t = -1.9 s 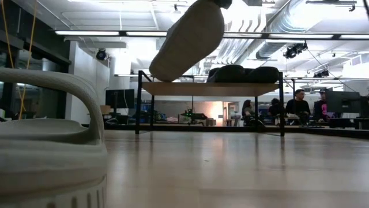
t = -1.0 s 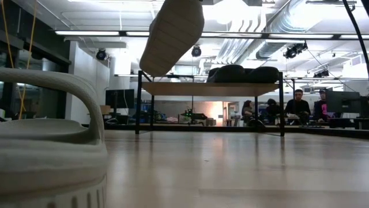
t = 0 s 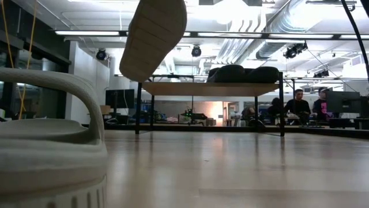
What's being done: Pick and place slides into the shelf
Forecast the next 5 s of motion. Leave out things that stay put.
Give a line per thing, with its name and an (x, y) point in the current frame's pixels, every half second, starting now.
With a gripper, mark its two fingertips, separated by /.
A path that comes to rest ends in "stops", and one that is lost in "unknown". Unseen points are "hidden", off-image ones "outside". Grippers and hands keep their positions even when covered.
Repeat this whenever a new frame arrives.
robot's right gripper: (160, 9)/(160, 9) (161, 6)/(161, 6) (158, 4)/(158, 4) (158, 4)/(158, 4) (158, 4)/(158, 4) (157, 5)/(157, 5) (158, 5)/(159, 1) (162, 1)/outside outside outside (209, 1)/outside

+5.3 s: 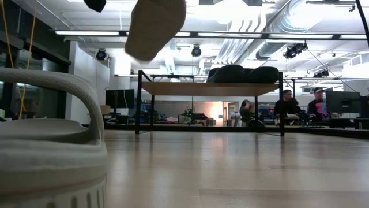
beige slide sandal: (156, 23) (170, 24) (175, 34) (181, 42) (188, 50) (191, 54) (191, 58) (193, 62) (191, 63) (192, 62) (196, 64)
robot's left gripper: outside outside (179, 14)/(179, 15) (182, 23)/(181, 24) (192, 36)/(191, 37) (192, 34)/(192, 35) (190, 35)/(190, 36) (194, 42)/(193, 43) (189, 46)/(189, 46) (188, 43)/(188, 44) (195, 49)/(195, 50)
robot's right gripper: (210, 0)/(209, 1) outside/(209, 1) (227, 3)/(222, 4) outside/(223, 2) stops

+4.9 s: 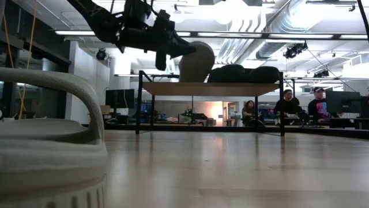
beige slide sandal: (196, 64) (198, 66) (196, 70) (197, 68) (199, 67) (201, 66) (202, 66) (201, 68) (200, 70) stops
robot's left gripper: (193, 48)/(193, 48) (195, 55)/(195, 56) (196, 59)/(195, 61) (196, 62)/(196, 63) (198, 54)/(197, 55) (200, 48)/(199, 49) (198, 52)/(198, 54) (199, 51)/(197, 57) (196, 57)/(193, 64) (195, 60)/(192, 67) (197, 60)/(193, 69)

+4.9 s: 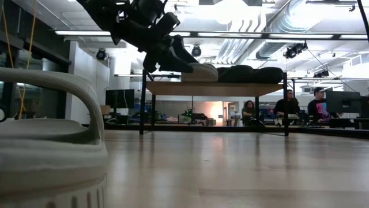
robot's left gripper: (196, 61)/(192, 69) (202, 53)/(198, 63) (181, 39)/(178, 49) (161, 23)/(156, 28) (138, 5)/(132, 4) (136, 8)/(132, 8) (135, 9)/(131, 10) (134, 12)/(130, 13) stops
robot's right gripper: outside (219, 1)/(213, 3) (222, 34)/(217, 30) (214, 45)/(212, 40) (192, 26)/(191, 25) outside outside/(167, 1) outside/(139, 5) outside/(131, 26) (134, 35)/(122, 59) (117, 24)/(107, 56)

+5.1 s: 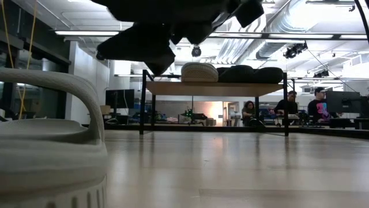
beige slide sandal: (49, 144) (49, 144) (49, 143) (49, 139) (48, 136) (47, 138) (59, 124) (94, 109) (143, 73) (172, 42) (178, 12)
robot's left gripper: (133, 13)/(130, 13) (133, 13)/(130, 13) (133, 13)/(130, 13) (133, 13)/(130, 13) (133, 13)/(130, 13) (133, 13)/(130, 13) (133, 13)/(130, 13) (132, 14)/(130, 15) (130, 19)/(126, 21) (141, 17)/(136, 26) outside
robot's right gripper: (114, 23)/(104, 56) (103, 64)/(98, 89) (66, 55)/(62, 88) (43, 76)/(41, 110) (38, 89)/(38, 91) (42, 97)/(42, 98) (84, 73)/(84, 73) (119, 71)/(119, 71) (157, 45)/(157, 45) outside outside

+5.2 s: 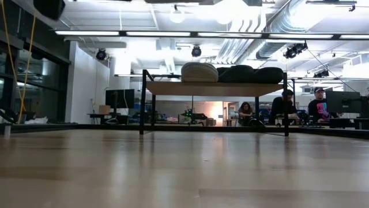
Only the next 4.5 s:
beige slide sandal: (180, 0) (180, 1) (179, 0) (178, 1) (175, 3) (176, 2) (178, 2) (179, 2) (180, 2) (174, 6)
robot's left gripper: outside/(136, 2) outside/(136, 1) outside outside/(142, 9) outside outside/(151, 4) outside outside stops

